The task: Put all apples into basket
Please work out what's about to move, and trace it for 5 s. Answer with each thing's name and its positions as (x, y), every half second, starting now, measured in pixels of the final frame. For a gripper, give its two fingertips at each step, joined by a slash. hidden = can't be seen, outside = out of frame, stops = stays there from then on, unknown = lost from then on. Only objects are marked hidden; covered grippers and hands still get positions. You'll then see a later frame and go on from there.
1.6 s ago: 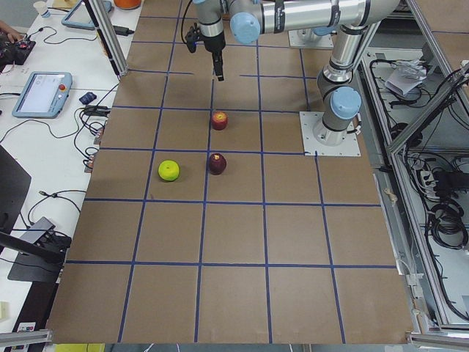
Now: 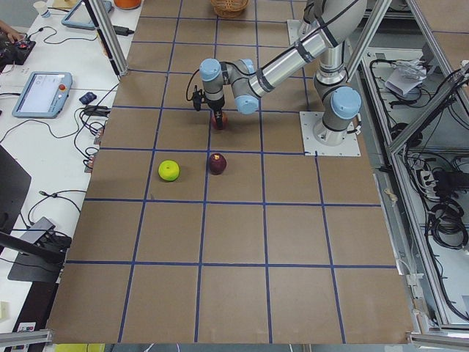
red-yellow apple: (219, 120) (215, 96) (212, 73) (210, 72) (208, 72) (207, 72) (207, 72) (207, 72) (207, 72) (207, 55) (209, 20)
robot's left gripper: (221, 127)/(219, 113) (217, 120)/(215, 108) (214, 80)/(211, 68) (211, 71)/(209, 60) (207, 76)/(205, 64) (201, 81)/(198, 67) (206, 122)/(204, 107) (217, 170)/(216, 152) (217, 176)/(215, 157) (215, 172)/(214, 153) (217, 169)/(216, 151)
robot's right gripper: outside outside outside outside outside (215, 13)/(216, 5) (207, 52)/(209, 42) (206, 73)/(207, 63) (205, 79)/(207, 69) (201, 64)/(202, 56) (204, 26)/(205, 19)

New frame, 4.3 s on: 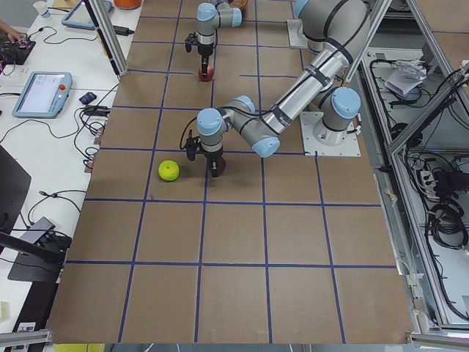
red-yellow apple: (207, 73) (208, 37) (212, 6) hidden hidden hidden hidden hidden hidden hidden hidden
dark red apple: (217, 164) (217, 164) (217, 164) (216, 164) (210, 130) (208, 101) (207, 76) hidden hidden hidden hidden
robot's left gripper: (215, 174)/(214, 156) (216, 170)/(215, 151) (217, 172)/(216, 154) (215, 173)/(215, 156) (211, 145)/(210, 131) (210, 91)/(206, 78) (208, 76)/(205, 65) (208, 74)/(205, 61) (194, 83)/(191, 67) (179, 141)/(180, 123) (163, 165)/(166, 146)
robot's right gripper: (205, 77)/(206, 68) (200, 44)/(201, 36) (211, 12)/(211, 5) outside outside outside outside (220, 4)/outside (218, 27)/(217, 20) (210, 51)/(212, 42) (205, 68)/(207, 57)

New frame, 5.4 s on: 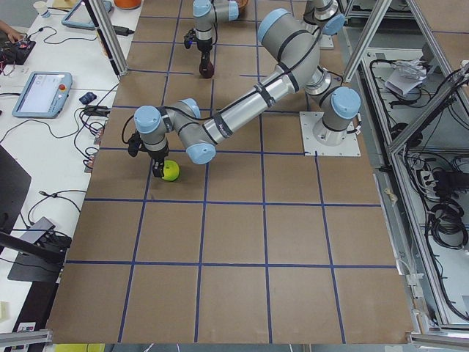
dark red apple: (207, 70) (210, 48) (214, 26) (217, 3) hidden hidden hidden hidden hidden hidden hidden
green apple: (169, 170) (170, 154) (172, 137) (173, 121) (187, 82) (196, 71) (202, 71) stops
robot's left gripper: (162, 176)/(166, 157) (167, 182)/(170, 163) (168, 180)/(171, 163) (170, 142)/(173, 126) (186, 92)/(186, 79) (202, 73)/(199, 62) (207, 78)/(204, 67) (206, 76)/(204, 62) (199, 77)/(199, 62) (206, 71)/(206, 57) (215, 61)/(215, 47)
robot's right gripper: (207, 75)/(209, 64) (206, 74)/(207, 65) (201, 40)/(202, 32) (217, 11)/(215, 3) outside outside outside (222, 2)/outside (213, 24)/(212, 17) (204, 57)/(206, 48) (206, 73)/(207, 63)

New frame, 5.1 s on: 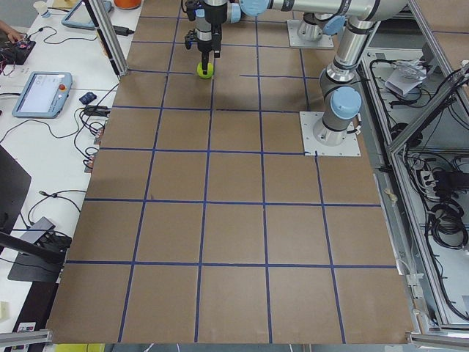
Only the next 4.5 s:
robot's left gripper: (217, 59)/(216, 44) (219, 52)/(220, 37) (220, 51)/(221, 36) (220, 50)/(221, 35) (219, 50)/(220, 35) (218, 55)/(219, 40) (217, 54)/(219, 40) (216, 55)/(219, 41) (219, 51)/(221, 37) (221, 50)/(223, 35)
robot's right gripper: (206, 75)/(207, 65) (205, 75)/(206, 66) (206, 43)/(208, 34) (218, 12)/(217, 3) (227, 2)/outside (229, 4)/outside outside outside outside outside

